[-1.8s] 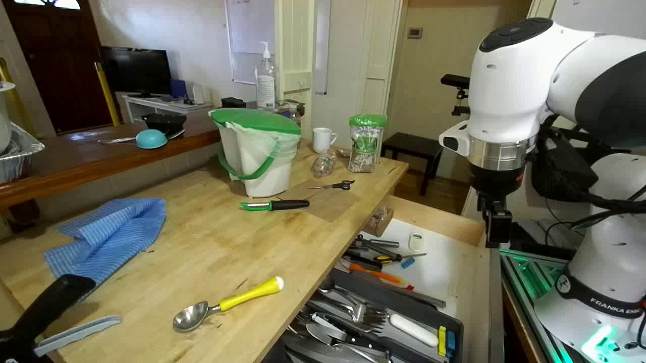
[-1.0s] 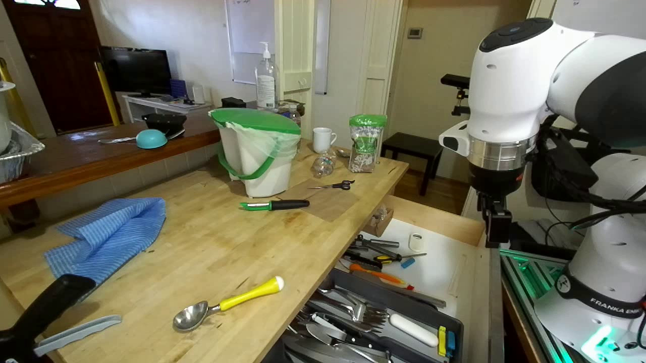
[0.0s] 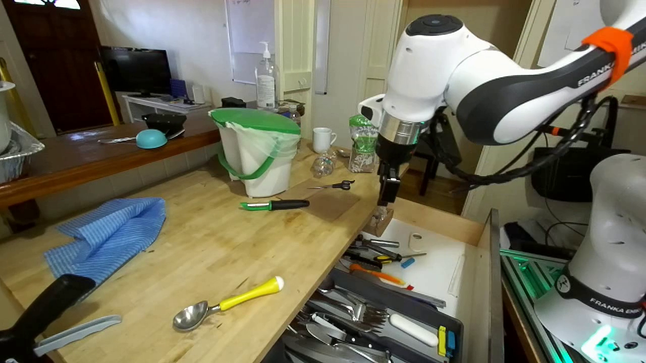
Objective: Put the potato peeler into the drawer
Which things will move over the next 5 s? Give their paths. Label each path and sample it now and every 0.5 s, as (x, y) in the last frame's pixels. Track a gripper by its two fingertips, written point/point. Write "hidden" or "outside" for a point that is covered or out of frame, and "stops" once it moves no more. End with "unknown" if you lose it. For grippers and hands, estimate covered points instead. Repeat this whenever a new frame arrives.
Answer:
gripper: (381, 175)/(382, 203) (333, 165)/(336, 191) (315, 176)/(319, 200) (314, 174)/(317, 199) (304, 178)/(304, 199) (302, 180)/(299, 199) (291, 190)/(291, 208) (292, 191)/(293, 209) (291, 198)/(292, 212) stops

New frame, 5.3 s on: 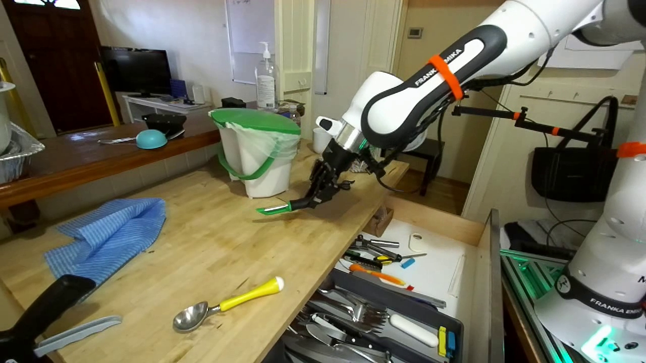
green and black potato peeler: (293, 205) (346, 198) (387, 199) (421, 205) (417, 214) (415, 235) (415, 257) (407, 268) (399, 279) (393, 285) (387, 288)
gripper: (308, 200)/(311, 207) (357, 190)/(362, 197) (418, 193)/(424, 199) (438, 198)/(442, 204) (436, 198)/(440, 204) (432, 233)/(436, 240) (426, 247)/(427, 255) (409, 265)/(408, 274) (411, 277)/(409, 285) (404, 284)/(402, 292) (403, 285)/(401, 293)

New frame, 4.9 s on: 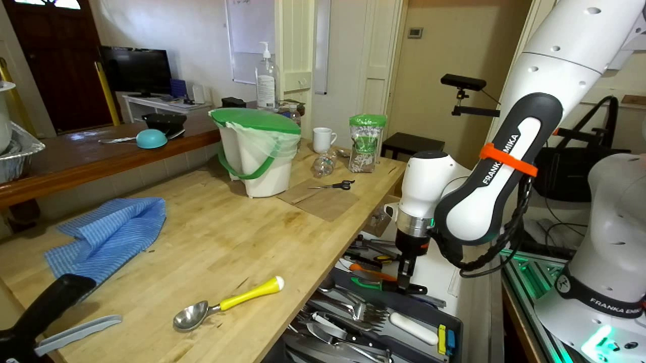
green and black potato peeler: (389, 286) (379, 301) (386, 323) (397, 319) (409, 309) (416, 301) (416, 301) (412, 307) (399, 307) stops
gripper: (403, 285)/(401, 293) (394, 297)/(393, 307) (404, 323)/(403, 334) (412, 314)/(410, 326) (422, 304)/(419, 316) (432, 296)/(429, 308) (431, 296)/(429, 308) (429, 304)/(426, 316) (410, 300)/(407, 318) (395, 288)/(393, 319) (408, 248)/(406, 277)

